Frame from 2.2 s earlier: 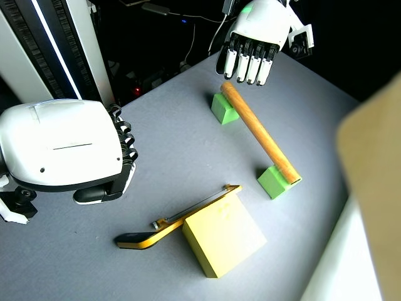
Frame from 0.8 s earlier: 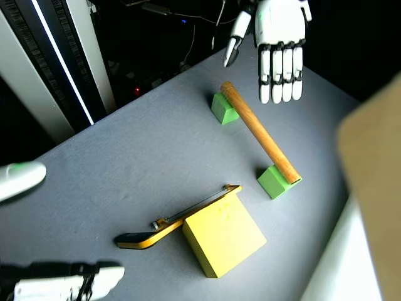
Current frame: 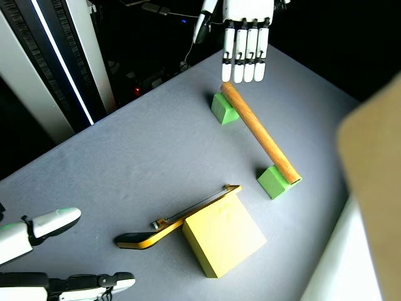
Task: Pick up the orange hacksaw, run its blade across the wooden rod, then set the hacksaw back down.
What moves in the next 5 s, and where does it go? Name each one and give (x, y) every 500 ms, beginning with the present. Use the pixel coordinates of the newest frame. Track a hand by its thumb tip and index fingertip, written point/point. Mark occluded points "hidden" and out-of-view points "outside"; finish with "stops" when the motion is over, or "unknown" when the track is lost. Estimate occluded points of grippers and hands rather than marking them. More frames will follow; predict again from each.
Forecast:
orange hacksaw with black handle: (177, 219) (177, 219) (177, 219) (177, 219) (177, 219) (176, 219) (172, 219) (171, 208) (174, 190) (171, 204) (189, 204)
left robot hand: (80, 213)/(135, 279) (108, 211)/(161, 265) (133, 211)/(182, 259) (152, 213)/(196, 264) (162, 213)/(203, 265) (166, 217)/(206, 264) (166, 225)/(205, 261) (165, 214)/(196, 237) (163, 190)/(178, 193) (165, 195)/(177, 198) (181, 197)/(189, 196)
right robot hand: (195, 43)/(226, 81) (197, 52)/(226, 90) (199, 59)/(227, 97) (200, 63)/(227, 100) stops

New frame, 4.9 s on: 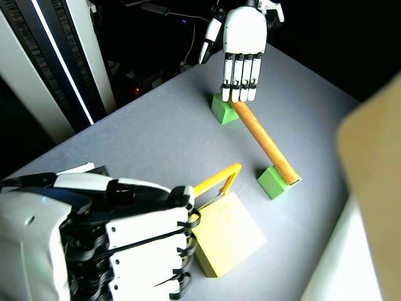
orange hacksaw with black handle: (177, 206) (236, 193) (242, 181) (247, 170) (252, 160) (256, 146) (262, 136) (268, 129) (261, 131) (246, 143) (223, 156)
left robot hand: (174, 197)/(182, 196) (210, 196)/(217, 198) (223, 181)/(231, 184) (235, 166)/(244, 171) (244, 153)/(252, 159) (247, 142)/(255, 147) (251, 136)/(258, 140) (258, 129)/(265, 133) (251, 132)/(259, 136) (230, 146)/(238, 150) (204, 157)/(210, 162)
right robot hand: (201, 63)/(225, 100) (199, 64)/(224, 101) (199, 64)/(224, 101) (199, 64)/(224, 101) (198, 64)/(223, 101) (198, 64)/(223, 101) (199, 65)/(223, 102) (196, 65)/(221, 102) stops

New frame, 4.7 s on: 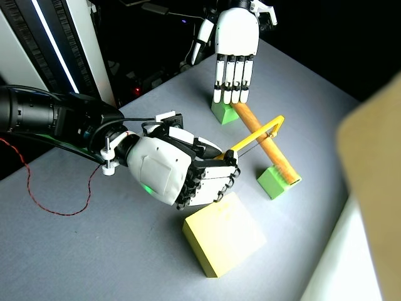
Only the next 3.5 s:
orange hacksaw with black handle: (241, 149) (212, 160) (183, 171) (176, 178) (175, 185) (175, 198) stops
left robot hand: (221, 152)/(229, 156) (193, 160)/(197, 166) (164, 168)/(166, 176) (157, 174)/(156, 183) (155, 171)/(154, 195) (156, 136)/(167, 218) (165, 103)/(183, 157) (134, 94)/(137, 112)
right robot hand: (193, 65)/(217, 102) (195, 65)/(219, 102) (197, 65)/(221, 103) (200, 65)/(223, 104) (199, 63)/(221, 102) (189, 51)/(204, 90) (186, 47)/(198, 83) (192, 51)/(203, 69)

